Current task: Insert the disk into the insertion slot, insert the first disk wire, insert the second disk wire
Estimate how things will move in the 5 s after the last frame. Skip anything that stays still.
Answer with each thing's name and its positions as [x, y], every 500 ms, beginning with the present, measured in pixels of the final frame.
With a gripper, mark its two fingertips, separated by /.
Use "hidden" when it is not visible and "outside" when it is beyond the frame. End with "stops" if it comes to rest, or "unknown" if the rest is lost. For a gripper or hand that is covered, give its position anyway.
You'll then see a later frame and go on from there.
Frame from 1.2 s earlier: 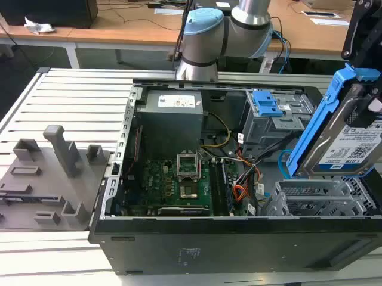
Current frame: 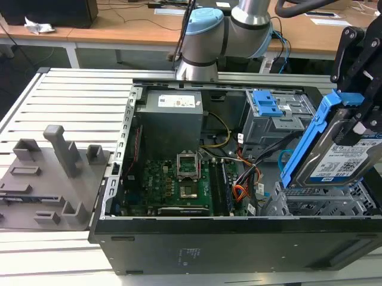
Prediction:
hard disk in blue caddy: [341, 143] [339, 146] [338, 149] [336, 151] [334, 154] [333, 157] [331, 159] [330, 162] [328, 164] [326, 167] [324, 169]
gripper: [332, 123]/[343, 138] [338, 124]/[349, 139] [334, 129]/[345, 145] [333, 132]/[343, 147] [330, 136]/[340, 151] [329, 136]/[339, 151] [326, 141]/[335, 156] [324, 144]/[332, 159] [322, 147]/[330, 162] [320, 150]/[328, 165] [319, 152]/[327, 166]

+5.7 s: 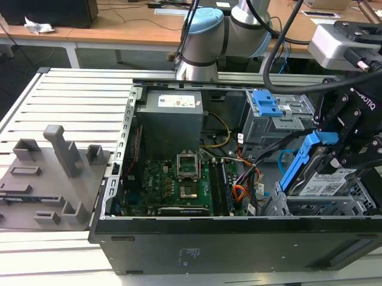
hard disk in blue caddy: [323, 171] [317, 180] [312, 189] [306, 198] [303, 203] stops
gripper: [317, 154]/[325, 169] [315, 157]/[323, 171] [314, 158]/[322, 173] [313, 160]/[321, 174] [312, 158]/[322, 176] [316, 167]/[317, 168] [316, 167]/[317, 168] [322, 168]/[322, 168] [321, 171]/[321, 171] stops

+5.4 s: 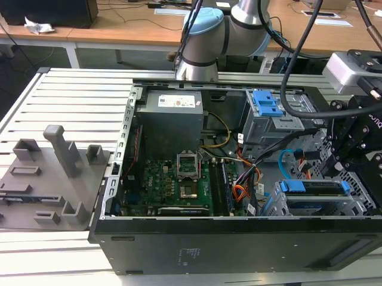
gripper: [329, 171]/[329, 171] [327, 158]/[327, 158] [317, 145]/[317, 146] [315, 146]/[315, 147] [314, 144]/[317, 150] [315, 142]/[321, 152] [314, 143]/[319, 152] [311, 146]/[316, 155] [310, 149]/[315, 158] [310, 150]/[315, 158] [312, 153]/[314, 156]

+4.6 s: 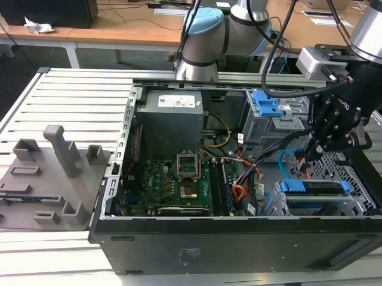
red and orange power wire with black connector: [304, 167] [305, 168] [307, 169] [309, 170] [312, 172] [314, 174] stops
gripper: [312, 152]/[314, 156] [312, 153]/[314, 156] [315, 159]/[317, 162] [319, 165]/[321, 168] [324, 170]/[326, 173] [328, 174]/[330, 178] [329, 176]/[331, 179] stops

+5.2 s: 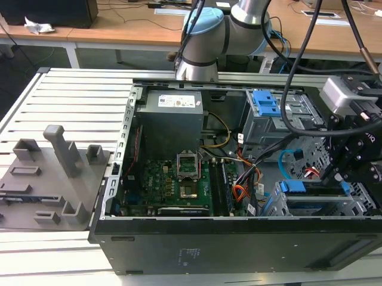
gripper: [329, 179]/[331, 182] [328, 179]/[330, 183] [327, 177]/[331, 184] [335, 168]/[339, 175] [343, 164]/[343, 164] [340, 163]/[340, 164] [333, 164]/[333, 164] [326, 164]/[326, 164] [326, 164]/[326, 164] [326, 164]/[326, 164] [324, 161]/[328, 167]

